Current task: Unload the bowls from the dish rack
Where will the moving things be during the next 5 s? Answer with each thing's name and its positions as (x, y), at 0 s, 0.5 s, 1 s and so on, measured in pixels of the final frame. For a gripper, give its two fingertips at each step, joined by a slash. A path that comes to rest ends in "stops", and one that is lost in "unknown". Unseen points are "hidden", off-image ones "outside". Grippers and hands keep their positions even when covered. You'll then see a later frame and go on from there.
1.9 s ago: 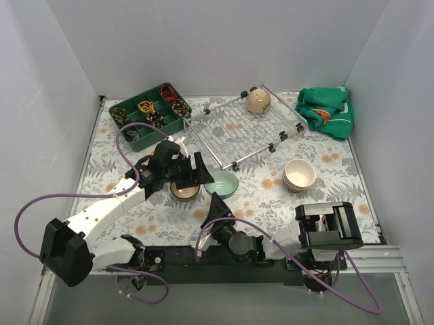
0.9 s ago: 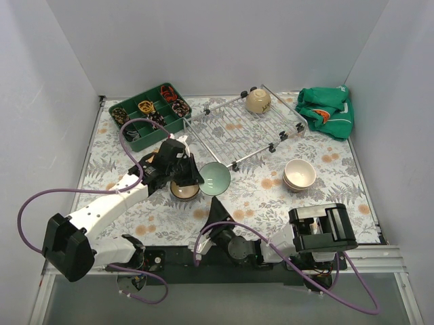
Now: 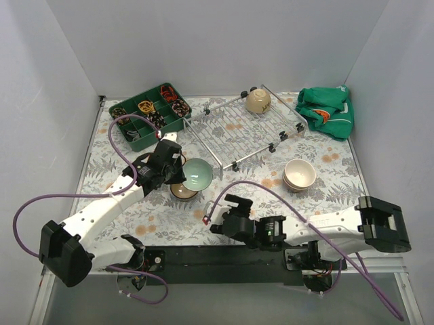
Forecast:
pale green bowl: (197, 174) (188, 178) (186, 182) stops
robot's left gripper: (181, 176)/(183, 175) (174, 180)/(175, 180) (173, 184)/(177, 183) (169, 184)/(179, 182) (171, 187)/(174, 187) (167, 178)/(180, 175) (185, 147)/(202, 144) (220, 150)/(235, 149) (224, 162)/(237, 161) (221, 165)/(234, 164) (220, 166)/(233, 165)
robot's right gripper: (224, 215)/(233, 196) (239, 202)/(256, 188) (244, 197)/(262, 184) (248, 187)/(268, 176) (249, 185)/(268, 174) (249, 175)/(268, 164) (258, 151)/(279, 144) (266, 148)/(286, 144) (259, 123)/(279, 117) (253, 117)/(268, 103) (249, 115)/(260, 100)

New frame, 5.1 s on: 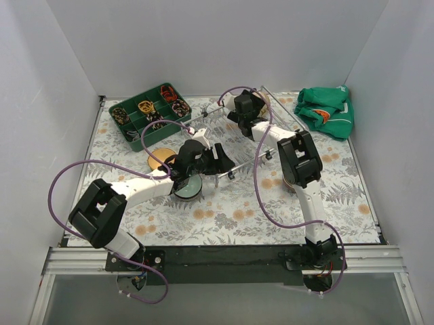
robot's left gripper: (221, 167)/(234, 165) (222, 168)/(234, 167) (220, 180)/(233, 179) (213, 190)/(227, 188) (217, 179)/(231, 178) (217, 155)/(233, 155) (214, 153)/(230, 152) (212, 157)/(228, 157) (212, 159)/(228, 159) stops
robot's right gripper: (249, 115)/(260, 99) (249, 112)/(259, 96) (250, 111)/(259, 96) (253, 113)/(263, 100) (261, 110)/(266, 105) (258, 117)/(270, 105) (260, 115)/(276, 102) (254, 115)/(267, 100) (252, 119)/(262, 103) stops

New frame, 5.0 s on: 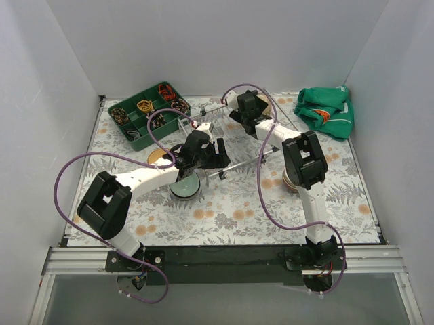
beige patterned bowl: (260, 106) hidden hidden hidden (248, 133) (233, 140) (228, 144) (224, 149) (223, 155) (227, 156) (229, 165)
robot's left gripper: (213, 162)/(228, 161) (213, 163)/(228, 162) (214, 165)/(229, 164) (214, 163)/(230, 161) (206, 152)/(226, 150) (201, 144)/(217, 140) (210, 146)/(221, 144) (219, 148)/(220, 148) (209, 158)/(210, 157) (215, 155)/(217, 155) (215, 162)/(217, 162)
robot's right gripper: (250, 116)/(261, 102) (250, 117)/(262, 104) (249, 120)/(262, 108) (247, 120)/(263, 110) (234, 129)/(251, 124) (229, 134)/(243, 132) (228, 135)/(240, 135) (230, 138)/(239, 139) (238, 143)/(250, 140) (231, 148)/(249, 142) (234, 153)/(243, 149)

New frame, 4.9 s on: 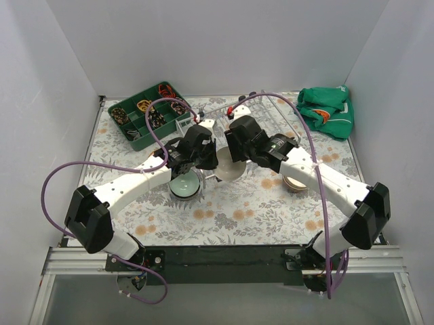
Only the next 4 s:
beige patterned bowl: (229, 165) (227, 165) (256, 157) (298, 166) (302, 170) stops
robot's left gripper: (215, 162)/(217, 162) (212, 160)/(218, 161) (189, 139)/(214, 143) (169, 142)/(196, 144) (154, 137)/(181, 135) (143, 135)/(171, 131) (123, 152)/(150, 147) (98, 173)/(122, 168) (110, 174)/(134, 169)
robot's right gripper: (233, 152)/(244, 148) (240, 156)/(240, 156) (272, 152)/(272, 152) (316, 168)/(316, 168) (315, 175)/(315, 175) (309, 162)/(328, 172) (317, 158)/(342, 164) (327, 166)/(355, 172) (322, 169)/(350, 175)

